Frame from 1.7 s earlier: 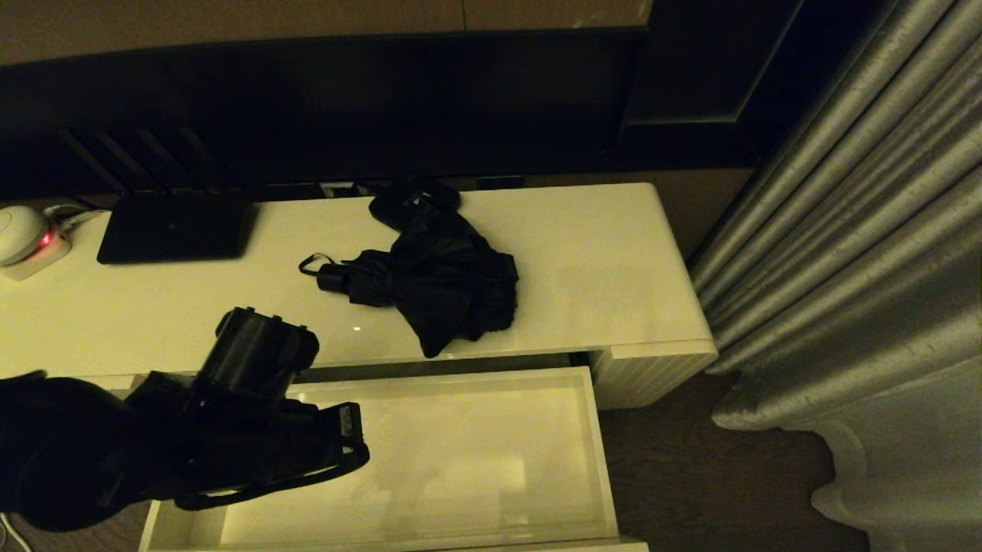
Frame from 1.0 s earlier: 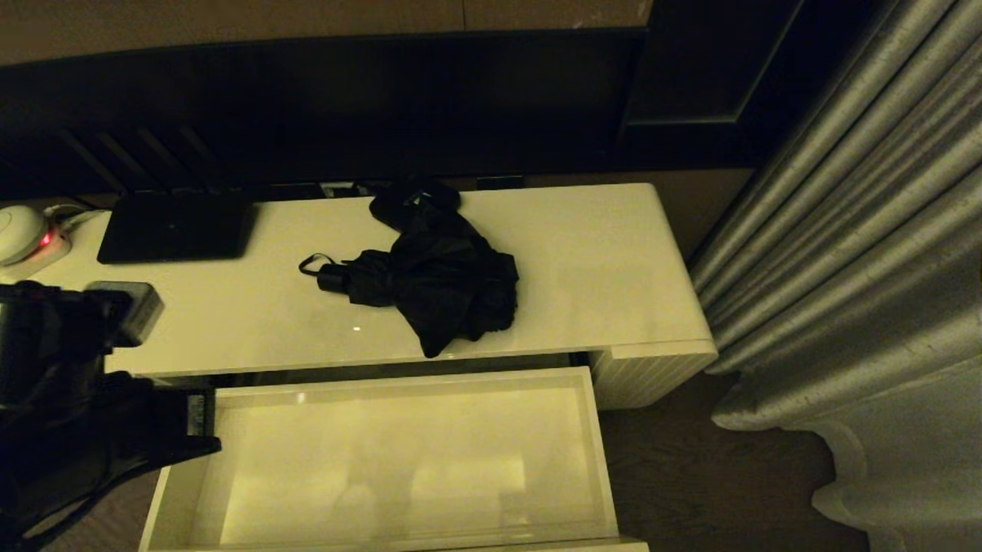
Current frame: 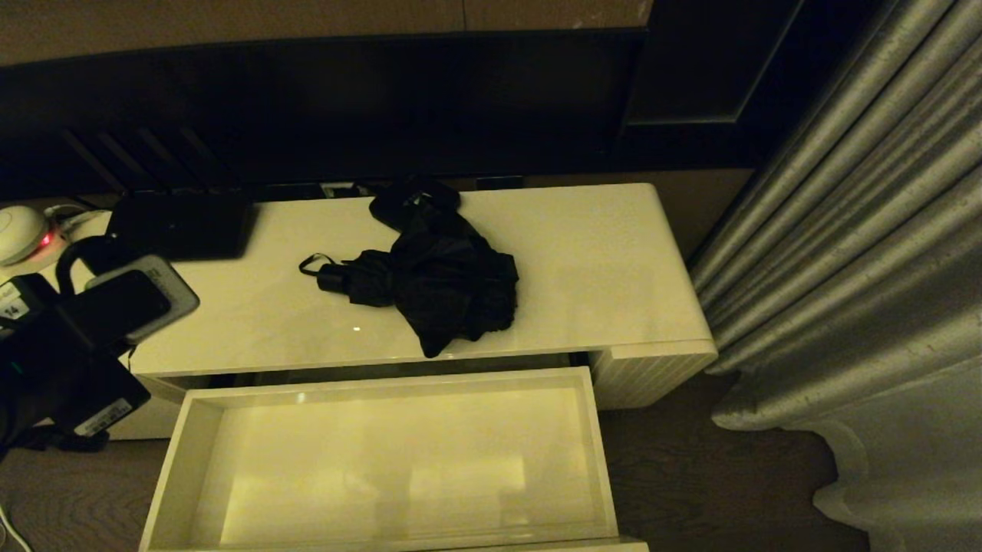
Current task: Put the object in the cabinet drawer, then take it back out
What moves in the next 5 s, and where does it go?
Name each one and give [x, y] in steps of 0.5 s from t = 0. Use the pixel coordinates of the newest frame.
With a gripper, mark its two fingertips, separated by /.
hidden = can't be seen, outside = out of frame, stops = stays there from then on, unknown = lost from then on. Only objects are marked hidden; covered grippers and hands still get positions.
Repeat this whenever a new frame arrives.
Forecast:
robot's left gripper: [135, 326]/[137, 328] [159, 340]/[160, 342] [241, 314]/[242, 316] [320, 290]/[321, 292] [342, 322]/[343, 324] [341, 339]/[343, 340] [329, 320]/[330, 321] [317, 273]/[320, 294] [327, 243]/[336, 308] [332, 228]/[341, 307] [330, 224]/[337, 309]

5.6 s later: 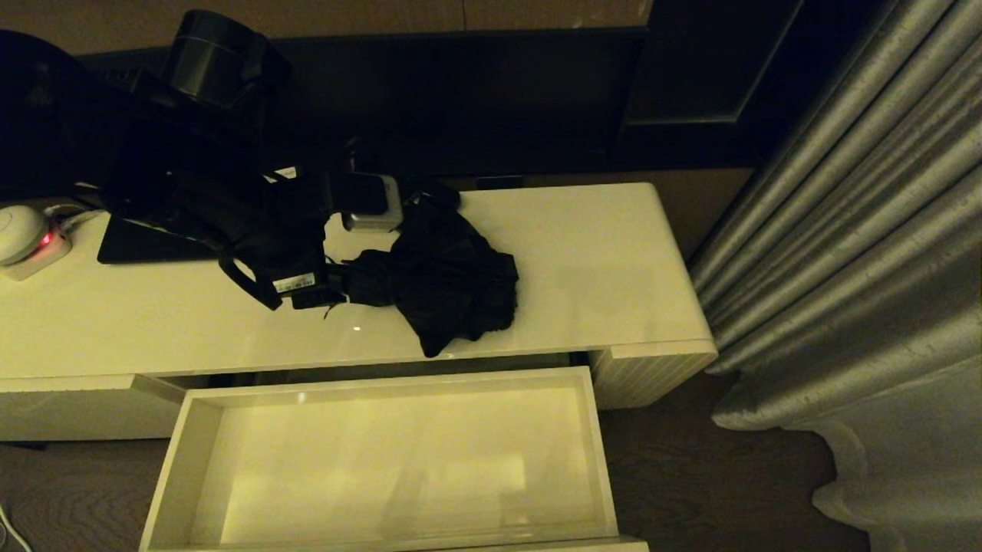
black folding umbrella: [428, 284] [428, 284] [428, 284] [428, 284] [428, 284] [428, 284] [428, 279] [429, 273] [426, 262] [414, 252] [394, 250]
robot's left gripper: [325, 210]/[336, 296] [330, 215]/[341, 298] [348, 224]/[358, 302] [356, 230]/[366, 305] [366, 235]/[375, 308] [364, 230]/[375, 300] [368, 231]/[380, 296] [372, 249]/[377, 281] [366, 245]/[372, 276] [348, 232]/[354, 264] [324, 220]/[331, 253]

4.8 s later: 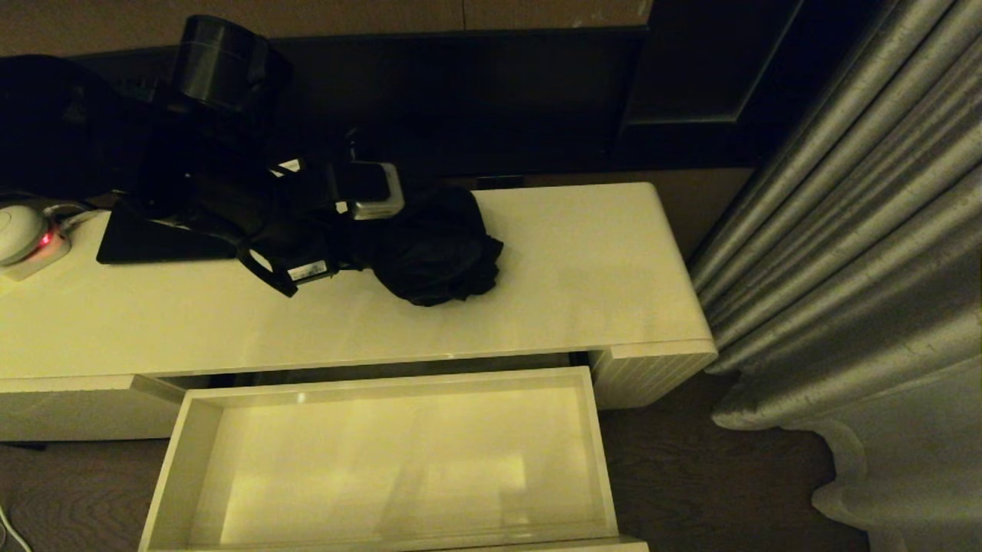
black folding umbrella: [405, 247] [376, 257] [334, 290] [329, 383] [354, 423] [405, 419] [456, 420] [454, 439] [453, 457] stops
robot's left gripper: [333, 221]/[340, 254] [299, 229]/[306, 265] [236, 269]/[241, 311] [250, 372]/[248, 415] [284, 409]/[278, 451] [358, 393]/[357, 428] [412, 398]/[420, 428] [411, 431]/[418, 460] [396, 414]/[409, 465] [378, 386]/[396, 464] [332, 384]/[344, 444]

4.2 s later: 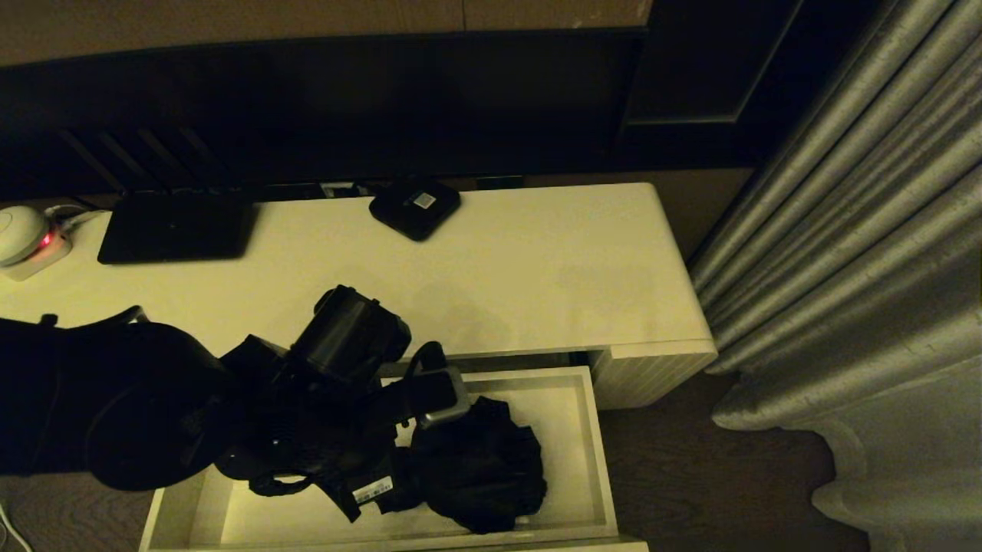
robot's left gripper: [388, 407]/[403, 472] [372, 371]/[390, 456] [310, 404]/[317, 440] [252, 463]/[252, 465] [189, 506]/[190, 508] outside outside outside outside outside outside

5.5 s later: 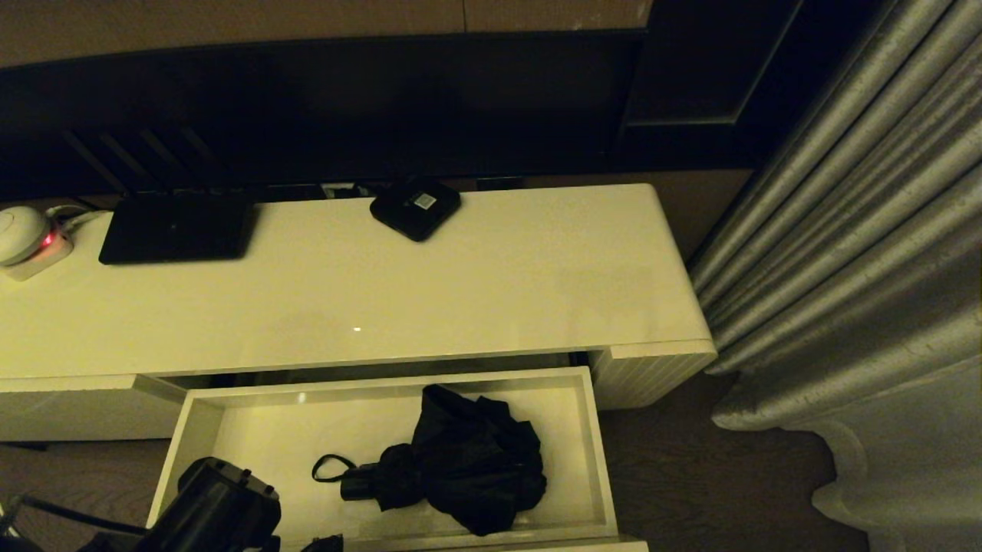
black folding umbrella: [456, 465] [454, 437] [453, 410] [452, 385] [450, 361] [450, 343] hidden hidden hidden hidden hidden
white cabinet drawer: [384, 466] [384, 443] [384, 420] [384, 400] [384, 381] [384, 363] [384, 353] stops
robot's left gripper: outside outside [321, 508]/[321, 510] [334, 470]/[334, 471] [336, 440]/[337, 441] [337, 400]/[338, 401] [339, 378]/[339, 379] [305, 397]/[306, 398] [223, 492]/[224, 493] outside outside

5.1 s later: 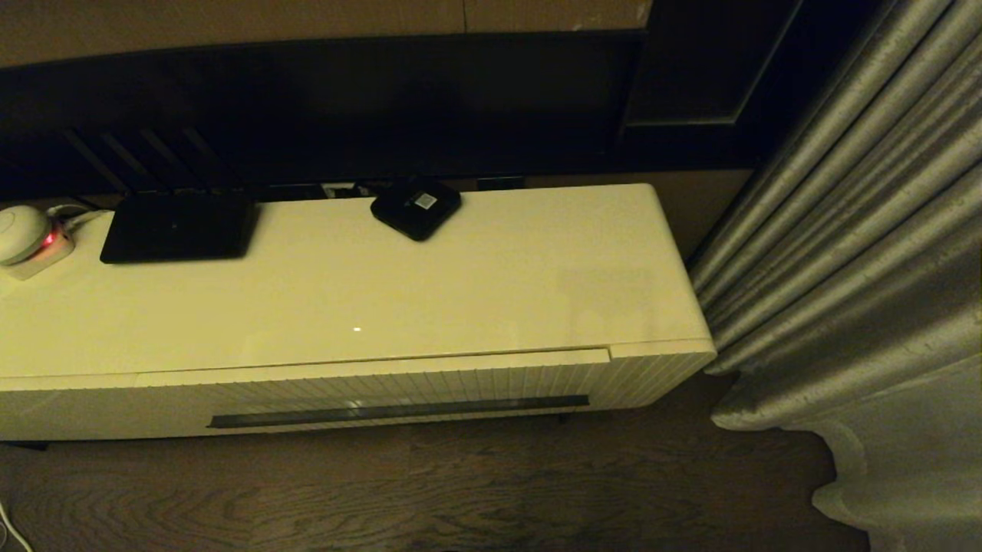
robot's left gripper: outside outside outside outside outside [37, 545]/[39, 545] [67, 541]/[69, 541] outside [206, 486]/[207, 487] [267, 450]/[268, 452] [315, 452]/[315, 454]

